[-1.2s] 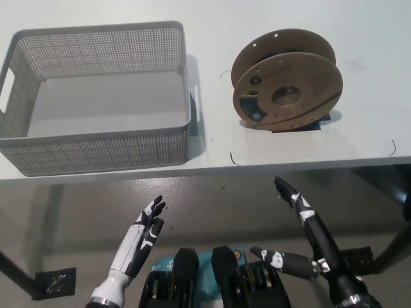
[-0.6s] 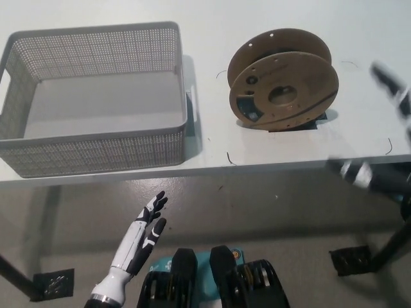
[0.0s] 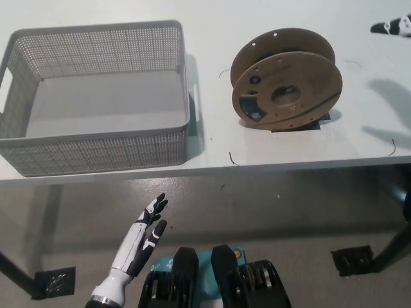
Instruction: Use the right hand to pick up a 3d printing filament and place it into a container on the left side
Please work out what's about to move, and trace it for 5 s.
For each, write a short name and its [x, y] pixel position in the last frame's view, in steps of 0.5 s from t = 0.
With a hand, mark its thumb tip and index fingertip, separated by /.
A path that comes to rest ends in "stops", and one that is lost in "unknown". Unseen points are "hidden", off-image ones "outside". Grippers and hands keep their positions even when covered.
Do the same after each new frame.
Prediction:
brown cardboard filament spool: [287, 80] [287, 80] [287, 80] [287, 80] [286, 79] [284, 77] [293, 74] [305, 71] [297, 95] [282, 69] [262, 15]
left robot hand: [164, 221]/[164, 194] [164, 226]/[164, 199] [165, 229]/[164, 202] [165, 232]/[163, 205] [165, 235]/[164, 207] [164, 235]/[163, 207] [163, 235]/[163, 207] [162, 234]/[162, 207] [161, 236]/[162, 209] [162, 239]/[163, 210] [164, 246]/[166, 217]
right robot hand: [371, 30]/[408, 0] [324, 28]/[327, 0] [283, 43]/[265, 1] [271, 63]/[244, 13] [279, 81]/[246, 33] [276, 79]/[251, 39] [286, 64]/[283, 28] [301, 49]/[320, 12] [315, 72]/[328, 77] [312, 53]/[290, 69] [293, 2]/[263, 10]

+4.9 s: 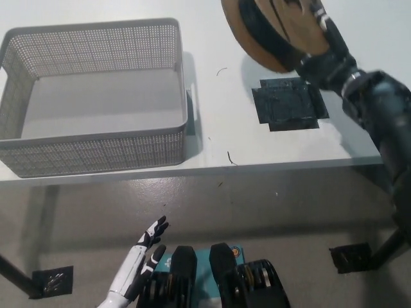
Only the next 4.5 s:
brown cardboard filament spool: [277, 19] [202, 14] [139, 70] [121, 86] [116, 94] [110, 98] stops
left robot hand: [164, 246]/[165, 216] [167, 249]/[169, 220] [171, 254]/[173, 224] [175, 253]/[179, 221] [177, 256]/[181, 224] [177, 258]/[180, 227] [175, 260]/[179, 229] [172, 260]/[176, 230] [167, 253]/[169, 225] [166, 250]/[169, 221]
right robot hand: [312, 3]/[279, 13] [219, 7]/[207, 6] [142, 37]/[165, 26] [108, 49]/[127, 4] [142, 20]/[167, 0] [225, 14]/[256, 0] [256, 75]/[279, 25] [270, 175]/[295, 91] [270, 254]/[305, 168] [266, 269]/[292, 203]

